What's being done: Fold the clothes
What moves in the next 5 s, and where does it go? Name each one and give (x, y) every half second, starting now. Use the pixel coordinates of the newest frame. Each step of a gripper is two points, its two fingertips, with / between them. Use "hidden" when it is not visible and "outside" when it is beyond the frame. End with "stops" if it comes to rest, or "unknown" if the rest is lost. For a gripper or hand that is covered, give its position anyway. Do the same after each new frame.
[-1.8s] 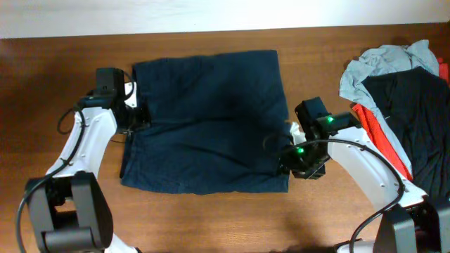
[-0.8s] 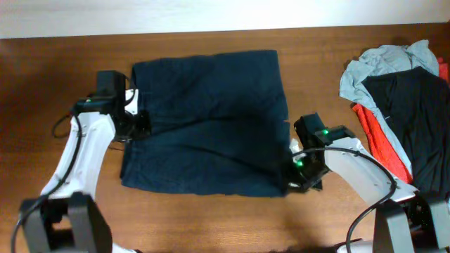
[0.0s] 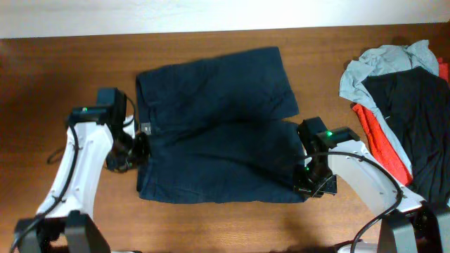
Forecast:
navy blue shorts: (218, 131) (218, 131) (217, 132) (215, 137) (215, 146) (219, 151) (213, 142) (212, 130) (219, 109) (214, 128) (233, 86)
robot's left gripper: (140, 168)/(148, 165) (141, 204)/(159, 192) (150, 192)/(153, 190) (147, 193)/(147, 193) (137, 199)/(138, 199) (126, 173)/(127, 173) (122, 134)/(123, 134) (117, 123)/(119, 122) (107, 96)/(108, 95) (92, 90)/(93, 90) (136, 6)/(137, 6)
robot's right gripper: (304, 195)/(305, 195) (304, 194)/(304, 194) (304, 193)/(304, 193) (304, 189)/(304, 189) (325, 201)/(325, 201) (325, 168)/(325, 168) (292, 124)/(293, 124) (290, 101)/(291, 101) (341, 92)/(342, 92) (394, 114)/(395, 114) (363, 31)/(363, 31)

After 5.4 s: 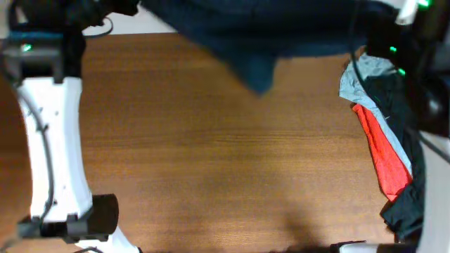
navy blue shorts: (257, 30) (239, 87) (236, 115) (226, 116) (211, 120) (202, 120) (202, 120) (204, 120) (209, 121) (233, 127) (240, 129)
robot's left gripper: outside (154, 49)/(154, 49) (150, 88)/(151, 88) (136, 94)/(138, 94) (130, 95)/(133, 95) (95, 96)/(114, 93) (127, 113)/(143, 110) (143, 126)/(158, 124) (143, 126)/(158, 124) (143, 126)/(158, 125) (150, 122)/(166, 120)
robot's right gripper: (398, 17)/(398, 17) (374, 79)/(374, 79) (358, 101)/(359, 101) (327, 74)/(328, 74) (290, 58)/(294, 58) (297, 73)/(315, 76) (281, 108)/(303, 109) (266, 123)/(285, 123) (273, 127)/(274, 127) (314, 137)/(320, 138) (304, 116)/(328, 119)

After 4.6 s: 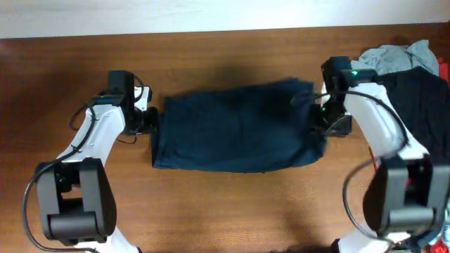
navy blue shorts: (239, 129) (240, 129) (240, 129) (240, 129) (240, 129) (240, 129) (250, 130) (230, 129) (209, 126) (210, 128) (212, 138)
robot's left gripper: (145, 128)/(160, 126) (154, 116)/(170, 114) (172, 108)/(184, 107) (172, 98)/(172, 98) (145, 137)/(161, 129) (151, 149)/(174, 136) (174, 134)/(184, 129) (149, 118)/(149, 118) (157, 100)/(157, 100) (178, 80)/(178, 80) (189, 88)/(189, 88)
robot's right gripper: (311, 132)/(327, 134) (296, 117)/(320, 119) (283, 121)/(307, 122) (291, 128)/(316, 130) (287, 133)/(315, 135) (287, 133)/(315, 135) (287, 133)/(315, 135) (278, 135)/(301, 137) (231, 135)/(231, 135) (193, 155)/(193, 155) (219, 147)/(219, 147)

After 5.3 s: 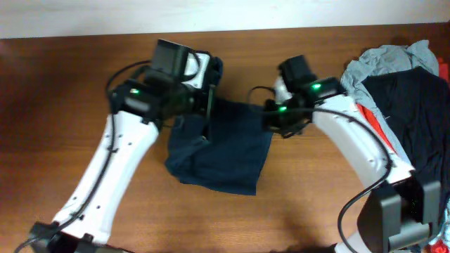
robot's left gripper: (212, 100)/(212, 100) (251, 134)/(251, 134) (262, 151)/(262, 151) (245, 128)/(266, 136) (219, 90)/(223, 91) (226, 112)/(226, 112) (214, 109)/(215, 109) (205, 114)/(205, 114) (197, 114)/(197, 114) (198, 108)/(199, 108) (198, 107)/(199, 107)
robot's right gripper: (265, 127)/(265, 127) (319, 123)/(319, 123) (325, 125)/(326, 125) (324, 122)/(324, 123) (268, 127)/(269, 127) (229, 151)/(229, 151) (234, 161)/(234, 161) (254, 181)/(255, 181) (280, 121)/(281, 121) (206, 151)/(207, 151) (216, 195)/(217, 195)

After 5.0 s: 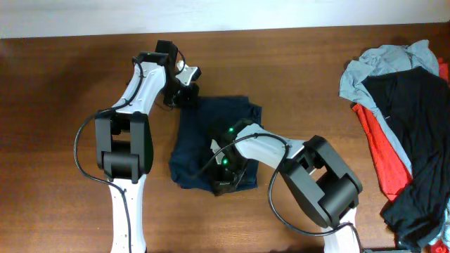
navy blue shorts: (216, 144) (216, 144) (216, 144) (216, 144) (216, 144) (216, 144) (216, 144) (216, 144) (223, 145) (229, 145) (188, 128)
robot's left gripper: (198, 107)/(199, 107) (198, 107)/(199, 107) (198, 107)/(199, 107) (198, 108)/(199, 108) (192, 92)/(197, 92) (159, 49)/(177, 52) (109, 110)/(132, 110) (155, 133)/(181, 136) (177, 142)/(201, 141) (198, 145)/(201, 145) (175, 136)/(175, 136)
robot's right gripper: (216, 195)/(217, 195) (186, 154)/(186, 154) (183, 166)/(183, 166) (189, 196)/(189, 196) (223, 157)/(224, 156) (266, 142)/(289, 135) (299, 133)/(337, 132) (318, 121)/(349, 132) (316, 126)/(345, 133) stops

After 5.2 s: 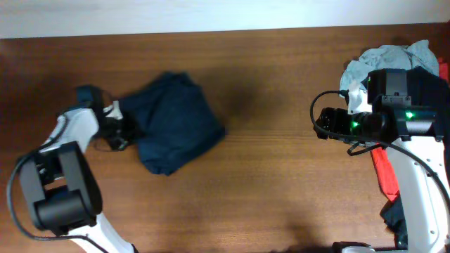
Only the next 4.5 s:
navy blue shorts: (172, 122) (105, 130) (91, 127) stops
robot's left gripper: (146, 136)/(147, 135) (90, 157)/(91, 155) (81, 155)/(81, 154) (93, 164)/(91, 152) (92, 153)/(91, 134) (108, 100)/(133, 100) (144, 93)/(182, 115) (133, 99)/(173, 119) stops
robot's right gripper: (315, 126)/(344, 133) (315, 126)/(344, 132) (315, 128)/(344, 134) (315, 129)/(344, 135) (315, 129)/(344, 134) (313, 122)/(343, 129) (324, 119)/(359, 125) (332, 125)/(371, 129) (330, 142)/(370, 143) (326, 160)/(372, 143)

